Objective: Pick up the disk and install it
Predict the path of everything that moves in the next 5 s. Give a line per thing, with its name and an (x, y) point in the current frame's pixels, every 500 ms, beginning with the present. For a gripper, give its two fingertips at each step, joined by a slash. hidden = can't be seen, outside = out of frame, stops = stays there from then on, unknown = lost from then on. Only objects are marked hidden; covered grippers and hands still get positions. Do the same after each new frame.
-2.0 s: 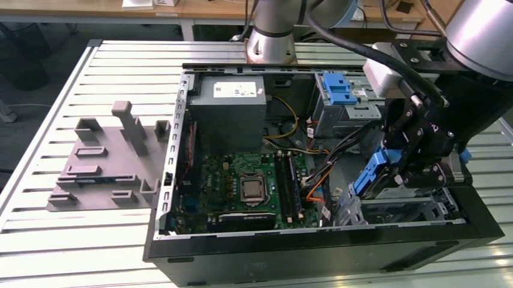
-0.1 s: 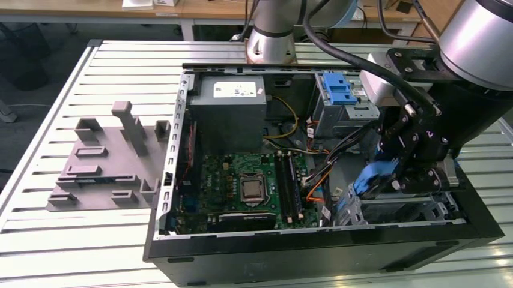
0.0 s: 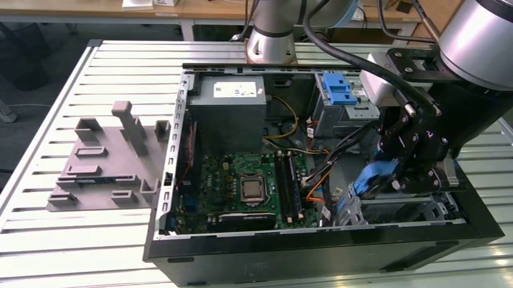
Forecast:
hard disk in blue caddy: (394, 187) (389, 194) stops
gripper: (379, 168)/(387, 187) (378, 166)/(388, 189) (378, 171)/(385, 188) (381, 179)/(382, 181) (381, 180)/(381, 180) (381, 180)/(381, 180) (381, 180)/(381, 180) (385, 180)/(385, 180) (394, 179)/(394, 180) (405, 179)/(405, 179) (408, 178)/(408, 179)

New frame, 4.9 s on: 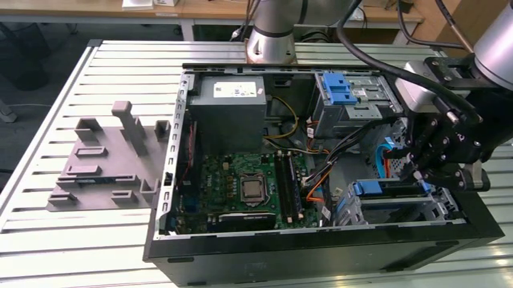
gripper: (408, 178)/(408, 179) (409, 177)/(410, 178) (412, 174)/(412, 175) (415, 169)/(415, 169) (414, 165)/(414, 165) (414, 160)/(414, 161) (415, 156)/(415, 157) (415, 153)/(416, 153) stops

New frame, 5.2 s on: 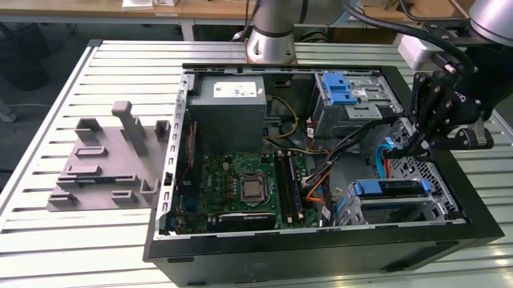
gripper: (414, 149)/(415, 151) (410, 144)/(414, 152) (408, 144)/(413, 152) (408, 148)/(412, 156) (407, 149)/(412, 156) (409, 146)/(413, 154) (408, 145)/(413, 152) (408, 147)/(413, 155) (406, 149)/(410, 156) (406, 147)/(411, 155) (405, 141)/(412, 152)

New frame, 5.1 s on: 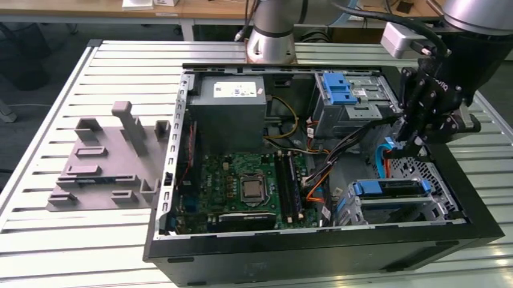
gripper: (404, 140)/(411, 151) (404, 141)/(411, 152) (403, 144)/(411, 155) (403, 146)/(410, 155) (405, 149)/(408, 152) (406, 149)/(408, 153) (407, 154)/(410, 157) (406, 154)/(408, 158) (406, 159)/(408, 163) stops

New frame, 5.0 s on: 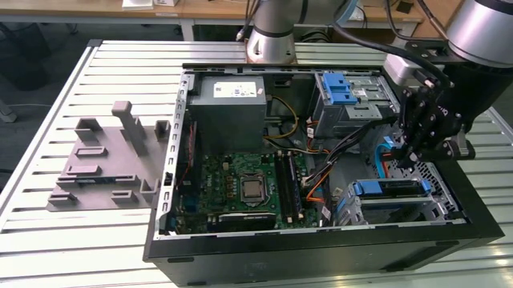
gripper: (403, 159)/(406, 163) (404, 165)/(406, 169) (403, 167)/(405, 171) (403, 167)/(405, 171) (403, 169)/(405, 173) (403, 170)/(406, 175) (404, 170)/(406, 175) (408, 170)/(410, 175) stops

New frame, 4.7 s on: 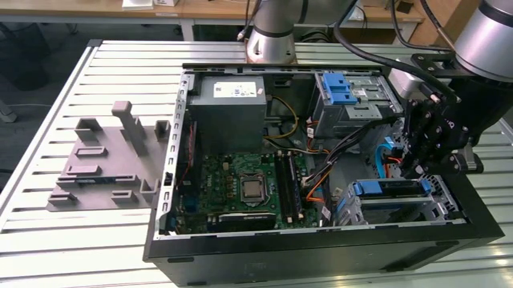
gripper: (407, 168)/(412, 177) (408, 169)/(412, 176) (409, 171)/(411, 174) (405, 172)/(407, 175) (405, 172)/(407, 175) (406, 174)/(408, 178) (407, 176)/(409, 180) stops

